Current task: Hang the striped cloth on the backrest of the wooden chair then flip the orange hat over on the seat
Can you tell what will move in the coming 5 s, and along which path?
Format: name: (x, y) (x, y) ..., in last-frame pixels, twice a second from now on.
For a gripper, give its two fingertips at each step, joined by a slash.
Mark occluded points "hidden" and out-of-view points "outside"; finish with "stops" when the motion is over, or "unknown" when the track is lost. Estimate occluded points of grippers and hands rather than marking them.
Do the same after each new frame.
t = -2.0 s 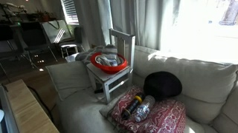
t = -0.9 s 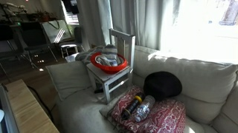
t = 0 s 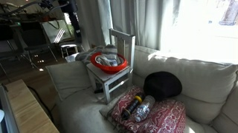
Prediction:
striped cloth: (109, 60) (109, 60) (109, 60) (109, 60) (109, 60) (109, 59) (108, 54) (106, 44) (103, 29) (101, 22) (107, 21)
gripper: (80, 37)/(78, 33) (85, 39)/(84, 34) (100, 43)/(100, 38) (109, 47)/(110, 42) (112, 51)/(113, 48) (112, 50)/(112, 49) (108, 42)/(108, 42) (104, 27)/(104, 27) (100, 9)/(100, 9) outside outside

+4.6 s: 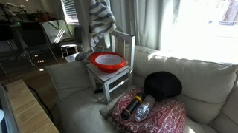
striped cloth: (101, 21) (108, 21) (115, 21) (121, 21) (123, 24) (123, 28) (123, 30) (117, 39) stops
gripper: outside outside outside (125, 1)/(124, 1) (130, 5)/(130, 5) (130, 12)/(130, 12) (131, 16)/(130, 15) (132, 16)/(129, 15) (133, 5)/(128, 5) (127, 1)/outside (112, 5)/(105, 3)

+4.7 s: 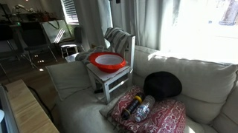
orange hat: (108, 62) (108, 62) (108, 62) (108, 62) (108, 62) (108, 62) (108, 62) (108, 62) (108, 62) (105, 60) (97, 53)
gripper: (119, 3)/(111, 1) (112, 5)/(104, 3) (108, 20)/(102, 16) (96, 49)/(94, 42) (97, 62)/(98, 52) (95, 69)/(97, 58) (97, 72)/(98, 60) (99, 72)/(101, 59) (102, 68)/(103, 62) (102, 62)/(102, 61) (94, 49)/(94, 48)

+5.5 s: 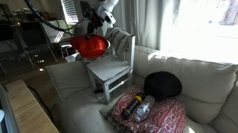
orange hat: (90, 47) (89, 51) (91, 51) (96, 54) (98, 56) (99, 58) (100, 60) (101, 62) (106, 69) stops
gripper: (87, 40)/(86, 40) (86, 45)/(85, 45) (89, 45)/(89, 45) (92, 47)/(92, 47) (97, 50)/(97, 50) (95, 53)/(95, 53) (93, 55)/(93, 55) (93, 56)/(92, 56) (91, 56)/(89, 56) (97, 48)/(92, 47) (103, 32)/(93, 31)

